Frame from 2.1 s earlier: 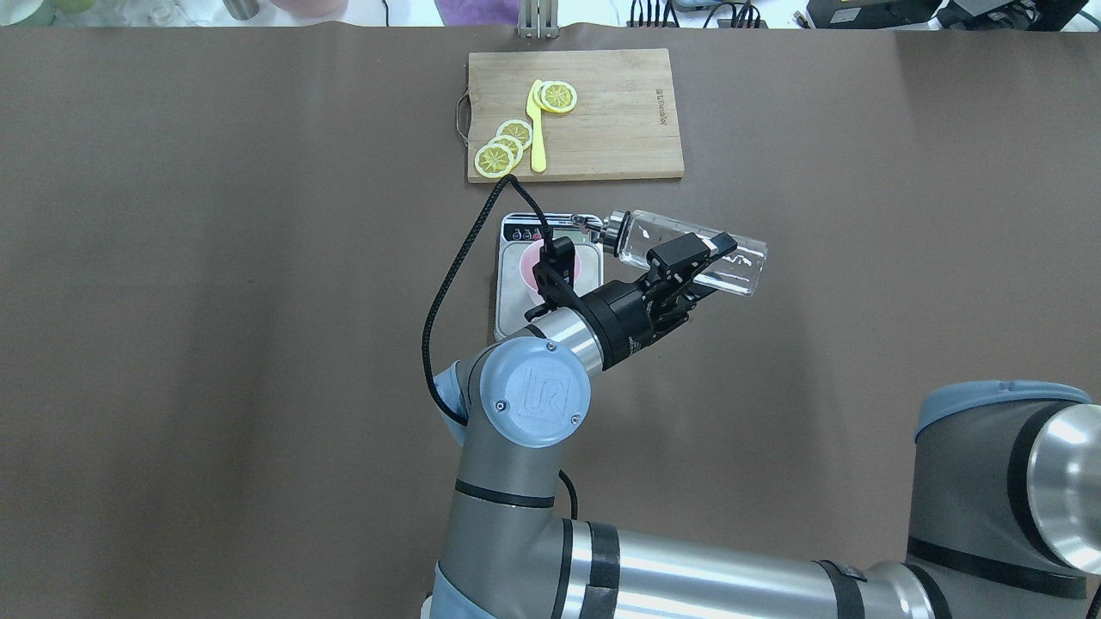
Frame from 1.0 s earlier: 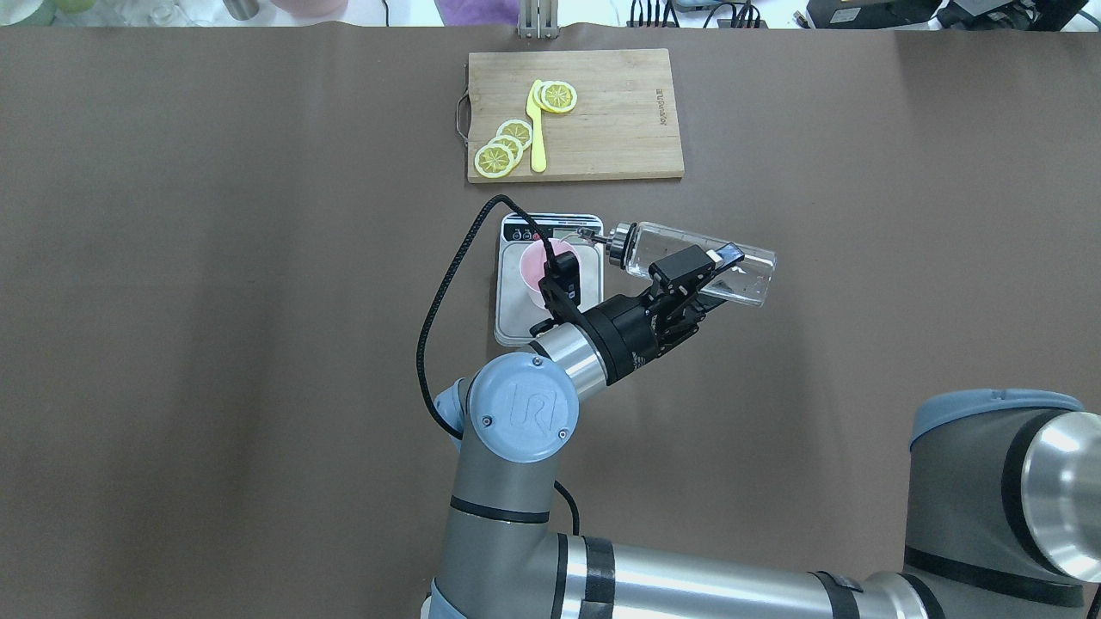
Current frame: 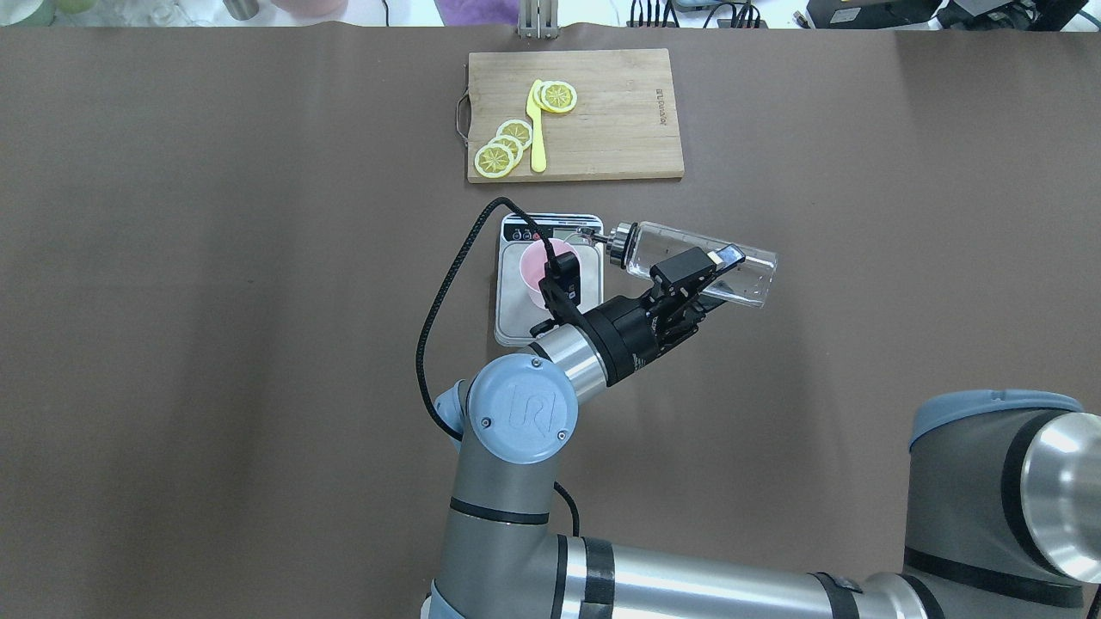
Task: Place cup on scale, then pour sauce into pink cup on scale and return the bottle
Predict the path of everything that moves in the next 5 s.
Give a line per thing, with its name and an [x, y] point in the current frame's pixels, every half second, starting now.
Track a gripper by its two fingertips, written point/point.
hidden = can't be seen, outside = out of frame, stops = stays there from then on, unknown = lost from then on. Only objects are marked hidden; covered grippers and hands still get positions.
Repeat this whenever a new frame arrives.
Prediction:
clear glass sauce bottle with metal spout: [692, 261] [690, 258] [687, 257] [683, 247] [679, 234] [683, 204] [698, 184] [728, 140] [778, 112] [827, 93] [922, 103]
robot's right gripper: [729, 287]/[741, 254] [728, 286]/[740, 252] [723, 282]/[737, 249] [714, 276]/[730, 244] [711, 260]/[731, 227] [712, 236]/[740, 199] [721, 212]/[758, 175] [733, 187]/[779, 153] [768, 156]/[819, 123] [835, 145]/[887, 117] [902, 158]/[953, 133]

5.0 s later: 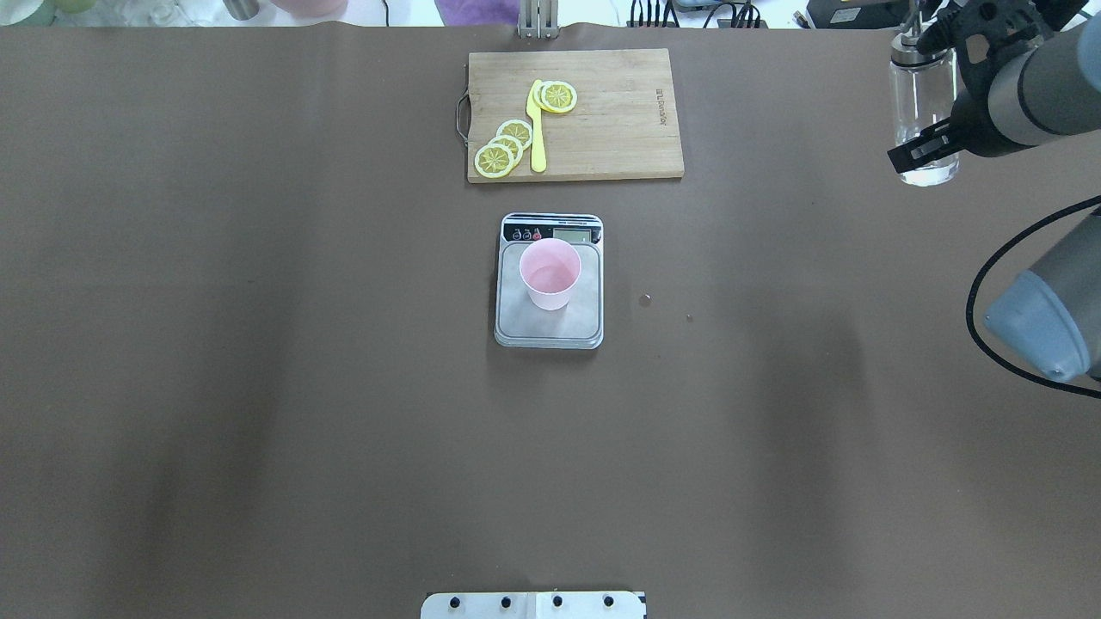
clear glass sauce bottle with metal spout: [924, 103] [936, 119] [943, 126] [953, 134] [951, 159] [935, 188] [929, 215] [930, 226] stops
robot's right gripper: [903, 159]/[953, 134] [906, 168]/[952, 150] [901, 167]/[941, 154] [917, 170]/[959, 161] [906, 189]/[948, 182] [894, 212]/[936, 205] [886, 239]/[928, 231] [887, 249]/[928, 241] [885, 251]/[925, 244] stops

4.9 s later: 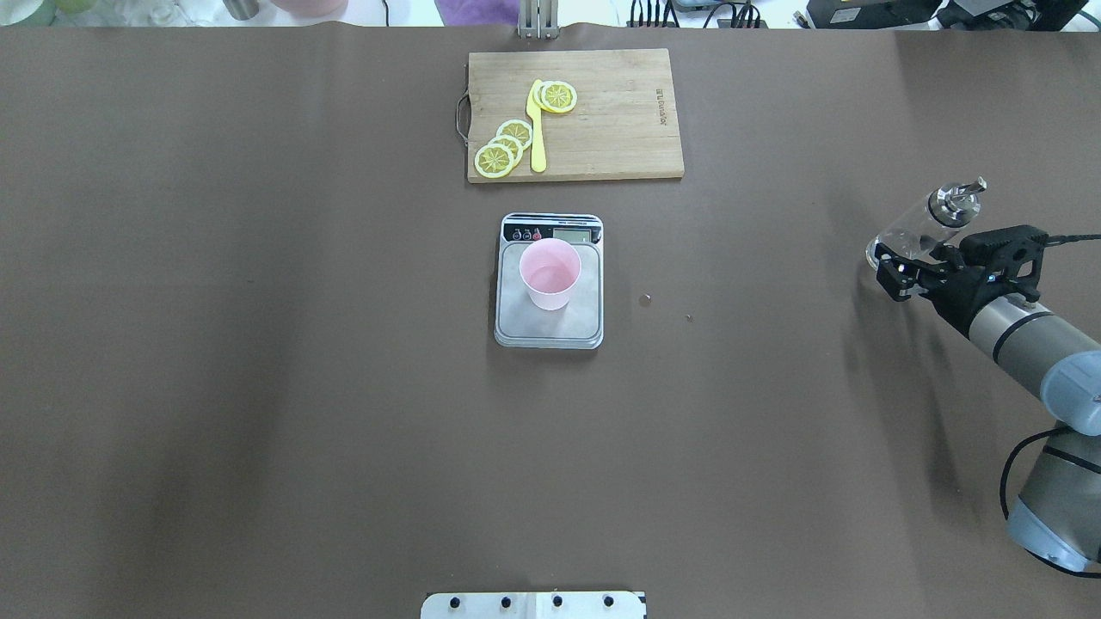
robot's right gripper: [879, 248]/[920, 241] [876, 251]/[917, 244] [874, 253]/[914, 247] [875, 254]/[915, 249] [878, 255]/[918, 249] [868, 265]/[926, 257] [865, 266]/[925, 258] [866, 267]/[926, 258] [882, 277]/[941, 267] [918, 294]/[978, 283] [974, 292]/[1031, 283]

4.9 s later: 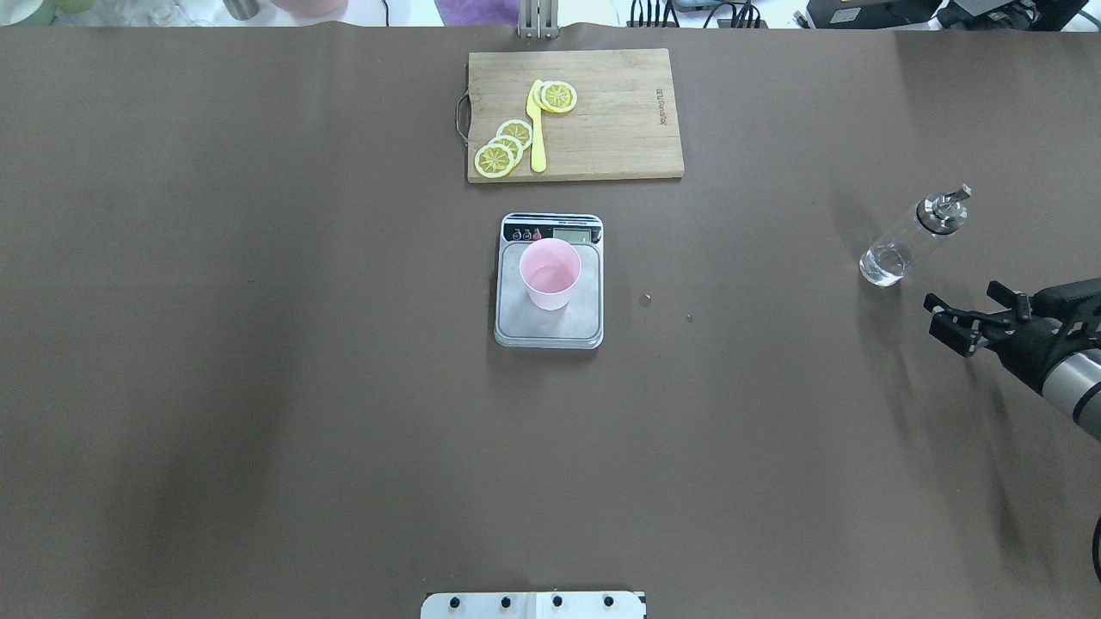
robot's right gripper: [951, 297]/[1009, 287] [1051, 273]/outside outside outside outside outside outside outside stops

